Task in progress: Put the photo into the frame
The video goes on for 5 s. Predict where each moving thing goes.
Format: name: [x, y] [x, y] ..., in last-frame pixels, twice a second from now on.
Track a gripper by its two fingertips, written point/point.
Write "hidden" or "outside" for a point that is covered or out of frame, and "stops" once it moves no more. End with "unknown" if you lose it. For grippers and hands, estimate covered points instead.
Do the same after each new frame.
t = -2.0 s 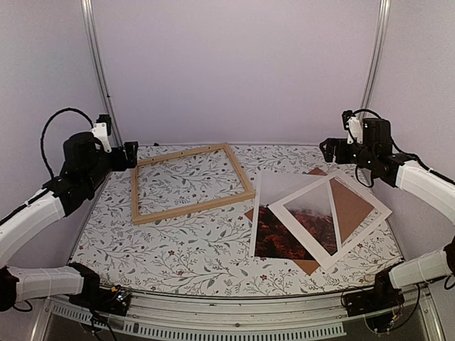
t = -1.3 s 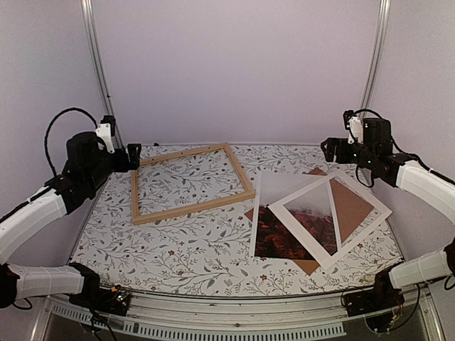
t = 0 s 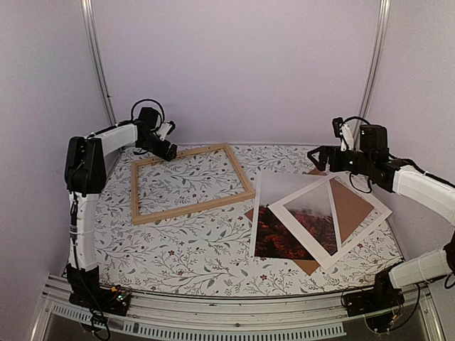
wooden picture frame: [188, 180] [188, 183] [188, 185] [188, 187] [183, 199] [183, 200] [183, 205] [186, 208] [190, 203] [195, 206] [196, 207]
robot's left gripper: [158, 148]/[176, 156] [163, 150]/[179, 159] [163, 154]/[175, 159] [159, 161]/[167, 164] [141, 177]/[161, 180] [150, 176]/[166, 179] [147, 187]/[158, 188] [145, 193]/[155, 191] [144, 196]/[151, 194] [144, 209]/[151, 206] [140, 198]/[157, 191]
robot's right gripper: [308, 155]/[327, 154] [302, 160]/[321, 160] [300, 166]/[318, 166] [301, 166]/[318, 167] [300, 169]/[317, 170] [300, 169]/[317, 171] [299, 172]/[317, 174] [298, 177]/[316, 180] [298, 176]/[316, 180] [299, 174]/[318, 178] [330, 184]/[351, 191]

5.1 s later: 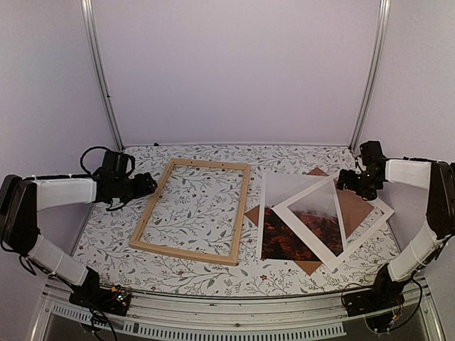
white mat border: [333, 214] [333, 214] [333, 214] [331, 212] [326, 208] [323, 205] stops
brown backing board: [312, 215] [312, 215] [312, 215] [310, 214] [305, 211] [301, 209] stops
robot's left gripper: [139, 192]/[157, 185] [148, 178]/[169, 173] [157, 178]/[178, 176] [179, 177]/[200, 178] [236, 191]/[254, 197] [256, 195]/[275, 201] [257, 185]/[276, 192] [257, 191]/[273, 196] [259, 205]/[273, 210] [256, 182]/[277, 191] [250, 189]/[270, 197]
robot's right gripper: [336, 186]/[358, 193] [367, 201]/[386, 215] [362, 207]/[380, 222] [357, 200]/[374, 214] [336, 189]/[355, 196] [330, 191]/[349, 197] [330, 195]/[350, 203] stops

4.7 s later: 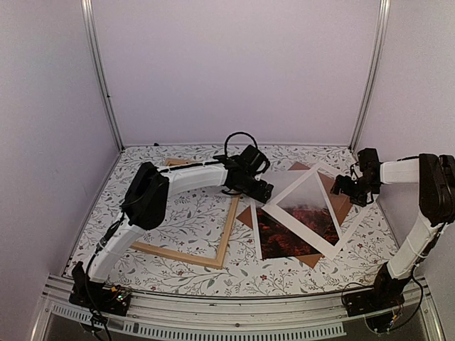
red forest photo: [293, 212] [293, 212] [293, 212] [296, 219] stops
brown backing board: [301, 209] [301, 209] [301, 209] [304, 215] stops
robot's left gripper: [249, 188]/[270, 197] [251, 192]/[272, 198] [249, 203]/[269, 209] [249, 228]/[268, 234] [256, 196]/[278, 203] [257, 198]/[276, 203] [259, 208]/[275, 212] [253, 222]/[271, 224] [256, 198]/[274, 199] [256, 203]/[274, 202] [261, 207]/[278, 202]

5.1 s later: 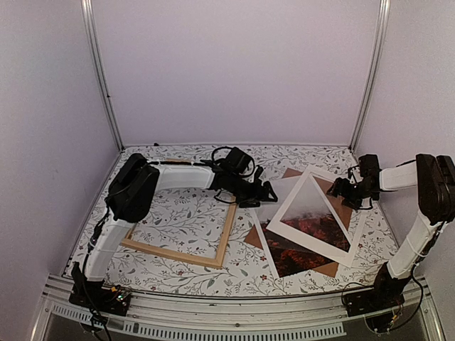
clear plastic sheet: [301, 212] [301, 211] [301, 210] [300, 205] [299, 202] [299, 200] [298, 198] [300, 204] [300, 215] stops
robot's left gripper: [261, 207]/[278, 202] [262, 210]/[276, 201] [265, 209]/[276, 197] [269, 199]/[279, 188] [272, 194]/[280, 184] [274, 194]/[281, 186] [278, 186]/[282, 180] [281, 184]/[285, 178] [273, 190]/[283, 184] [255, 196]/[273, 194] [255, 206]/[275, 204]
robot's right gripper: [327, 193]/[341, 203] [327, 194]/[341, 203] [327, 194]/[341, 203] [327, 194]/[341, 203] [327, 194]/[340, 203] [325, 194]/[339, 202] [325, 194]/[339, 202] [323, 194]/[336, 202] [321, 195]/[334, 204] [329, 199]/[345, 207] [334, 212]/[349, 220]

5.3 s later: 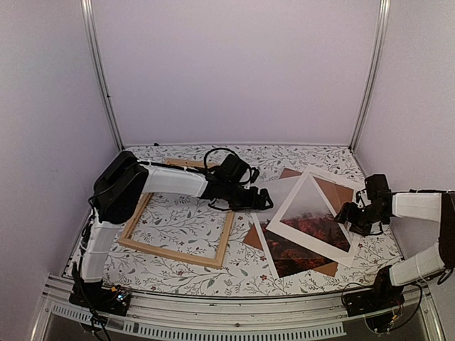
red forest photo: [296, 221] [294, 223] [292, 224] [288, 224] [286, 224] [286, 223] [286, 223] [286, 223] [286, 223] [286, 223] [282, 224]
white mat border: [323, 211] [320, 213] [318, 213] [315, 211] stops
brown backing board: [304, 217] [301, 218] [299, 218] [296, 218] [294, 217] stops
clear plastic sheet: [300, 216] [297, 218] [295, 218] [291, 217] [289, 216] stops
robot's left gripper: [253, 208]/[273, 207] [252, 215]/[270, 213] [248, 223]/[266, 220] [252, 225]/[269, 220] [254, 226]/[270, 221] [254, 226]/[270, 221] [254, 226]/[270, 221] [241, 215]/[263, 214] [237, 212]/[261, 212] [240, 212]/[262, 211] [242, 213]/[263, 211]
robot's right gripper: [335, 220]/[349, 229] [331, 224]/[344, 232] [328, 224]/[340, 232] [325, 222]/[334, 230] [323, 219]/[331, 227] [320, 213]/[329, 220] [318, 210]/[326, 217] [320, 201]/[330, 208] [313, 181]/[324, 188] [307, 172]/[318, 179] [303, 170]/[314, 177]

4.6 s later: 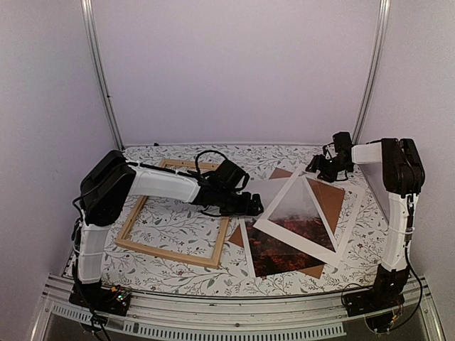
wooden picture frame: [185, 207] [182, 207] [175, 206] [167, 204] stops
brown backing board: [294, 217] [291, 220] [288, 222] stops
robot's left gripper: [241, 212]/[263, 211] [243, 213]/[263, 210] [236, 212]/[258, 209] [219, 209]/[243, 208] [234, 212]/[254, 208] [236, 213]/[252, 204] [230, 211]/[248, 205] [230, 217]/[250, 213] [231, 218]/[250, 215] [235, 221]/[252, 214] [234, 225]/[249, 214]
robot's right gripper: [306, 170]/[317, 177] [303, 171]/[312, 178] [303, 176]/[312, 184] [304, 178]/[314, 186] [302, 177]/[312, 185] [300, 180]/[308, 189] [309, 183]/[321, 190] [316, 208]/[329, 215] [311, 209]/[324, 217] [308, 207]/[319, 215] [306, 207]/[317, 216]

